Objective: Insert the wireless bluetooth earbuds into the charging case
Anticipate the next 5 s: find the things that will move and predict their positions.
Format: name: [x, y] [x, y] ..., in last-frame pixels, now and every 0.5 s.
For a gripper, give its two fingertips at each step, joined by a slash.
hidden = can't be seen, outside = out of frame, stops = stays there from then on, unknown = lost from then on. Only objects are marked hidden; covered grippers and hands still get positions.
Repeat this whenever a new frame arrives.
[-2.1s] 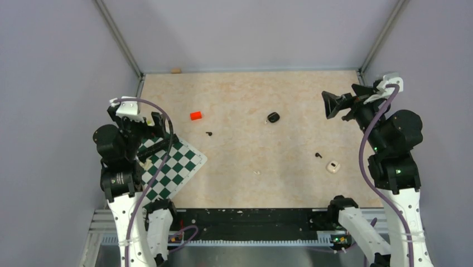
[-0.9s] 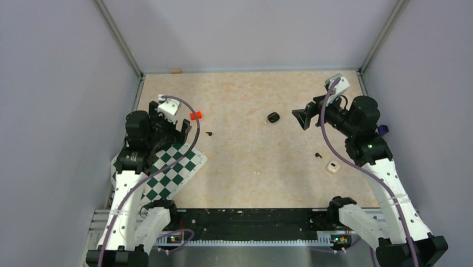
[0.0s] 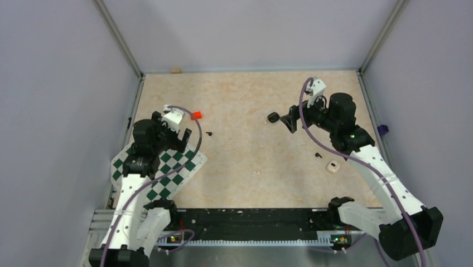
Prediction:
robot's left gripper: [168, 125]/[188, 136] [167, 127]/[187, 137] [162, 128]/[183, 136] [155, 128]/[176, 134] [154, 128]/[176, 134] [156, 127]/[177, 134] [165, 126]/[185, 134] [169, 128]/[188, 137] stops
robot's right gripper: [281, 117]/[299, 105] [280, 119]/[297, 106] [277, 121]/[294, 107] [278, 121]/[295, 108] [278, 123]/[294, 109] [278, 124]/[294, 110] [281, 119]/[300, 108] [275, 116]/[289, 109] [269, 115]/[281, 109] [269, 112]/[280, 108] [274, 118]/[285, 114]

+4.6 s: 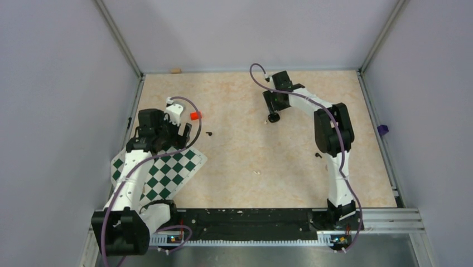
black charging case: [274, 117] [278, 125] [282, 132] [282, 134] [281, 135] [281, 136] [282, 134] [282, 134] [282, 134] [279, 134] [275, 134]
robot's right gripper: [270, 112]/[281, 108] [276, 120]/[287, 115] [282, 125]/[294, 120] [286, 128]/[298, 123] [287, 123]/[300, 118] [279, 132]/[290, 128] [280, 138]/[289, 134] [280, 137]/[291, 133] [278, 136]/[288, 131] [279, 138]/[285, 135] [278, 136]/[281, 134]

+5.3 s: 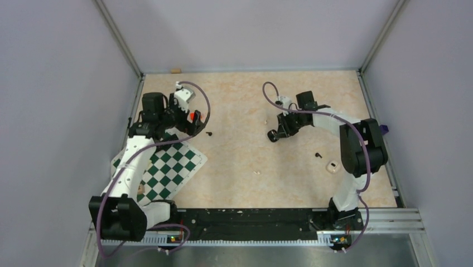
black charging case: [273, 136] [272, 138] [271, 139] [270, 140] [268, 141] [267, 141] [270, 139] [272, 122] [270, 127] [268, 130] [266, 130]
robot's left gripper: [190, 114]/[205, 126] [230, 122]/[239, 131] [221, 112]/[233, 123] [218, 112]/[230, 122] [218, 112]/[230, 122] [218, 112]/[230, 122] [218, 112]/[231, 118] [237, 101]/[247, 107] [254, 113]/[263, 120] [261, 123]/[268, 129] [266, 127]/[269, 130]
robot's right gripper: [276, 137]/[278, 135] [272, 137]/[279, 132] [265, 142]/[275, 132] [266, 146]/[277, 138] [262, 146]/[274, 138] [264, 144]/[272, 137] [270, 143]/[276, 136] [270, 118]/[277, 109] [266, 129]/[271, 119] stops

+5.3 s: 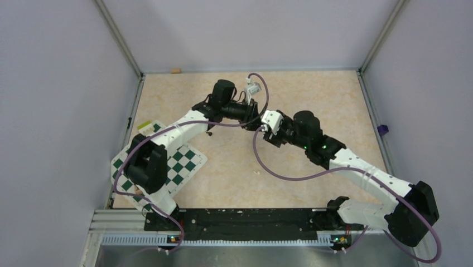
black charging case: [265, 131] [263, 132] [260, 137] [262, 141] [262, 142] [263, 142] [264, 138] stops
robot's left gripper: [266, 128]/[268, 130] [261, 131]/[262, 134] [257, 136]/[258, 140] [260, 140]/[260, 145] [262, 142]/[261, 146] [262, 137]/[262, 149] [263, 135]/[263, 147] [263, 139]/[264, 146] stops
robot's right gripper: [264, 133]/[271, 120] [271, 124]/[282, 102] [270, 142]/[272, 128] [267, 145]/[266, 137] [265, 145]/[265, 142] [266, 144]/[266, 142] [267, 139]/[267, 136] [266, 138]/[266, 135] [266, 138]/[266, 135] [266, 139]/[266, 135] [268, 139]/[270, 133]

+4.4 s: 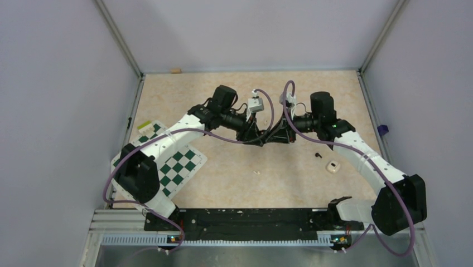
black charging case: [264, 136] [265, 136] [266, 136] [252, 128] [240, 134] [238, 135] [236, 135] stops
robot's left gripper: [263, 141]/[264, 145] [264, 141]/[264, 145] [263, 143]/[264, 147] [254, 137]/[255, 141] [237, 140]/[239, 144] [233, 141]/[234, 146] stops
robot's right gripper: [266, 138]/[266, 135] [267, 140]/[269, 133] [272, 136]/[274, 128] [285, 129]/[292, 113] [314, 150]/[323, 140] [326, 154]/[335, 146] [317, 157]/[324, 146] [316, 155]/[320, 146] [317, 155]/[318, 146] [312, 149]/[312, 141] [314, 160]/[313, 153]

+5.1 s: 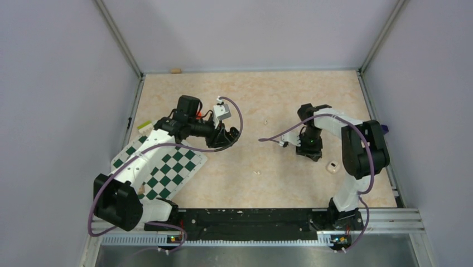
black charging case: [234, 133] [234, 131] [234, 129] [235, 125] [244, 110] stops
black earbud: [319, 155] hidden hidden hidden [280, 92] [269, 98] [259, 105] [256, 107] [255, 109] stops
robot's left gripper: [231, 139]/[232, 144] [231, 139]/[232, 144] [231, 139]/[233, 143] [233, 129]/[235, 133] [243, 112]/[246, 115] [249, 117]/[251, 119] stops
robot's right gripper: [315, 161]/[315, 153] [317, 157]/[317, 155] [312, 150]/[312, 148] [300, 111]/[302, 109] [286, 85]/[288, 83] [268, 97]/[270, 94] [259, 104]/[261, 101] [256, 107]/[258, 104] [255, 108]/[257, 106] stops

